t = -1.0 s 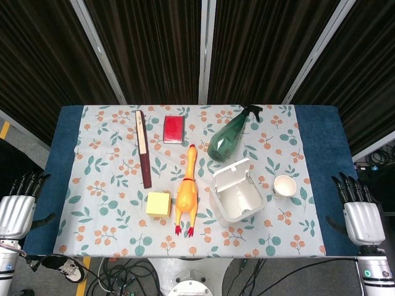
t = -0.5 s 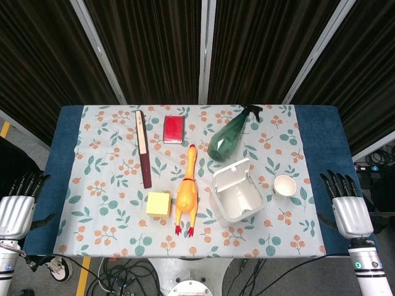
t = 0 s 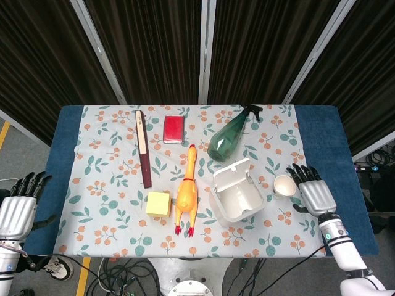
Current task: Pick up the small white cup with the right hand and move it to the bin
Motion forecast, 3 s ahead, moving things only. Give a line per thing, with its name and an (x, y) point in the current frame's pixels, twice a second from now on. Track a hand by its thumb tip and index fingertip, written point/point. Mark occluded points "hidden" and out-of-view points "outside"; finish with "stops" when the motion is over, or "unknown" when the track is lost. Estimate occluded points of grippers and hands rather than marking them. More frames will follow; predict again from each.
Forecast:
small white paper cup: (284, 186) (284, 186) (284, 187) (285, 187) (275, 187) (245, 197) (231, 205)
right robot hand: (293, 205)/(286, 168) (282, 201)/(274, 167) (284, 199)/(277, 175) (287, 195)/(282, 176) (277, 197)/(270, 176) (261, 204)/(251, 175) (264, 204)/(253, 163)

